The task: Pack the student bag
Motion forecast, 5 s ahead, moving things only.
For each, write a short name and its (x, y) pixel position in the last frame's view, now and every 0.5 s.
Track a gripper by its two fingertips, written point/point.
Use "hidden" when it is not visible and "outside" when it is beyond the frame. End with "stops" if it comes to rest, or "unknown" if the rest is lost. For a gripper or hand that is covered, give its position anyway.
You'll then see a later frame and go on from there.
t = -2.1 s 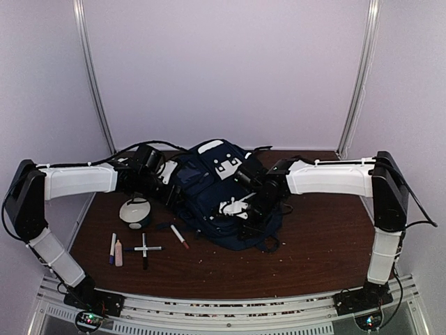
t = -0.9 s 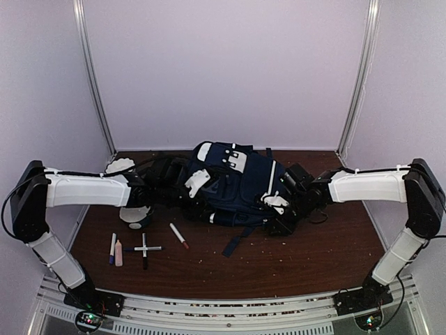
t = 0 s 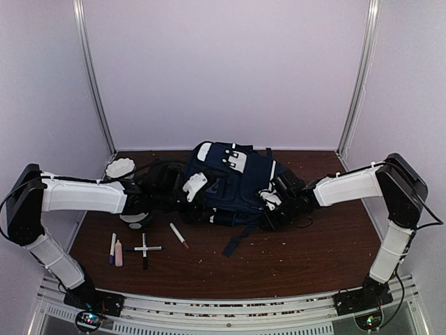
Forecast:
robot's left gripper: (206, 202)/(214, 214) (235, 216)/(240, 232) (253, 210)/(255, 225) (256, 216)/(257, 228) (254, 220)/(254, 224) (257, 221)/(257, 223) (258, 221)/(259, 222) (259, 220)/(259, 221) (259, 222)/(259, 223) (261, 213)/(262, 214) (263, 208)/(264, 208)
robot's right gripper: (261, 227)/(263, 225) (270, 227)/(270, 226) (275, 221)/(275, 221) (271, 223)/(275, 222) (266, 228)/(272, 226) (262, 226)/(270, 224) (263, 221)/(265, 221) (273, 219)/(273, 219) (285, 217)/(286, 217) (275, 217)/(280, 213) (272, 213)/(279, 207)

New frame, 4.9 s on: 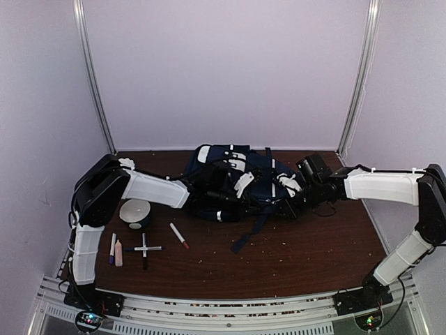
navy backpack: (238, 184) (238, 184) (239, 185) (240, 187) (236, 188) (232, 194) (228, 200) stops
robot's left gripper: (263, 209)/(264, 209) (263, 209)/(264, 209) (261, 211)/(261, 212) (245, 215)/(246, 216) (233, 216)/(233, 217) (217, 203)/(224, 216) (204, 183)/(216, 192) (208, 167)/(217, 176) (232, 231)/(235, 245) (245, 229)/(248, 240) (253, 226)/(255, 234)
robot's right gripper: (273, 215)/(281, 209) (271, 212)/(274, 210) (285, 213)/(286, 212) (303, 211)/(303, 211) (304, 202)/(304, 202) (308, 194)/(309, 194) (292, 228)/(292, 227) (265, 240)/(265, 239) (264, 239)/(264, 239) (263, 238)/(263, 238) (260, 235)/(260, 234)

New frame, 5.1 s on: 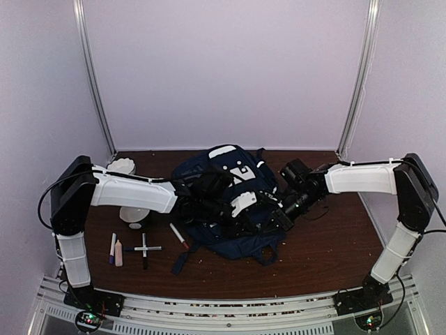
navy backpack: (226, 202) (227, 200) (227, 201) (226, 202) (225, 204) (224, 205) (223, 205) (223, 205) (232, 203) (246, 201) (254, 199)
robot's left gripper: (253, 227)/(255, 234) (254, 229)/(254, 230) (251, 229)/(251, 230) (239, 235)/(239, 236) (235, 239)/(236, 240) (229, 225)/(230, 243) (179, 167)/(197, 181) (156, 183)/(176, 182) (173, 201)/(190, 196) (204, 188)/(220, 184) (181, 167)/(197, 176)
robot's right gripper: (260, 234)/(260, 234) (264, 229)/(264, 229) (284, 225)/(284, 225) (293, 211)/(293, 210) (293, 192)/(294, 192) (296, 179)/(300, 179) (300, 141)/(308, 139) (271, 171)/(277, 166) (270, 184)/(276, 179) (279, 193)/(284, 186) (289, 186)/(292, 175)

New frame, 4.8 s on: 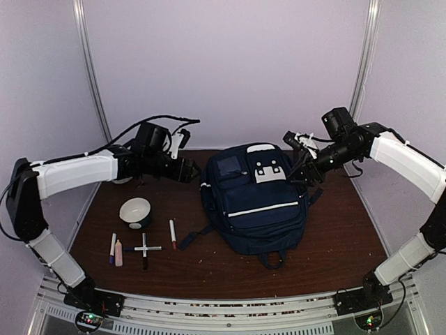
white marker with blue cap: (143, 248) (143, 248) (143, 248) (143, 248) (143, 248) (143, 248) (143, 247) (167, 202) (215, 160) (247, 147) (255, 147)
robot's left gripper: (184, 169)/(201, 173) (152, 168)/(174, 187) (145, 189)/(157, 207) (146, 221)/(151, 236) (157, 236)/(160, 251) (157, 246)/(158, 254) (159, 243)/(160, 246) (174, 193)/(175, 196) (227, 142)/(228, 145) (250, 132)/(251, 133) (252, 130)/(253, 131)
robot's right gripper: (287, 182)/(291, 173) (287, 195)/(291, 185) (285, 196)/(290, 184) (283, 200)/(290, 181) (283, 200)/(290, 181) (283, 201)/(290, 182) (283, 201)/(290, 182) (290, 173)/(301, 155) (292, 149)/(300, 140) (258, 152)/(263, 144) (252, 148)/(255, 144)

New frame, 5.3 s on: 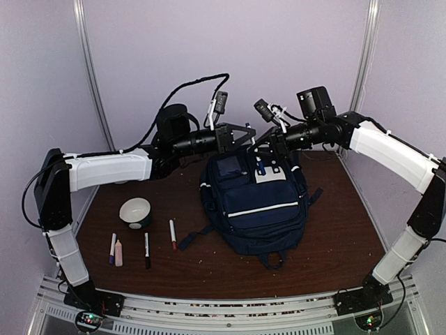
white marker with blue cap: (256, 149) (256, 150) (258, 151) (274, 158) (312, 180) (314, 183) (315, 183) (315, 183) (305, 189) hidden hidden
robot's left gripper: (253, 133)/(254, 133) (254, 134)/(255, 134) (253, 135)/(255, 136) (239, 144)/(247, 151) (260, 216)/(262, 232) (260, 211)/(261, 226) (260, 213)/(261, 226) (258, 198)/(259, 199) (254, 180)/(254, 181) (252, 173)/(253, 174) (253, 174)/(254, 175)
robot's right gripper: (249, 152)/(251, 148) (248, 154)/(251, 149) (250, 152)/(251, 151) (273, 160)/(274, 159) (308, 182)/(309, 181) (309, 182)/(310, 181) (309, 182)/(310, 181) (310, 183)/(311, 181) (300, 197)/(300, 195) (278, 199)/(277, 196) (266, 192)/(266, 189)

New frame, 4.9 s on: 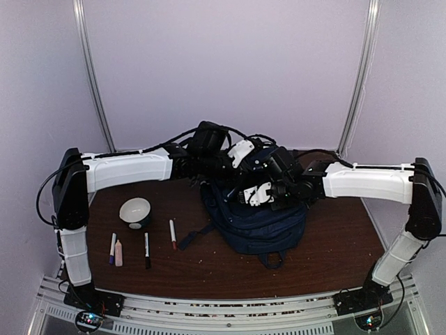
robot's left gripper: (253, 174)/(253, 175) (251, 172)/(251, 173) (252, 174)/(253, 174) (253, 180)/(254, 181) (252, 178)/(252, 179) (241, 171)/(248, 179) (179, 194)/(191, 197) (166, 221)/(175, 221) (167, 231)/(177, 231) (171, 233)/(178, 232) (174, 234)/(180, 234)
robot's right gripper: (268, 193)/(267, 190) (260, 194)/(258, 182) (273, 196)/(273, 180) (281, 191)/(285, 177) (267, 185)/(270, 175) (266, 177)/(268, 173) (266, 179)/(267, 175) stops

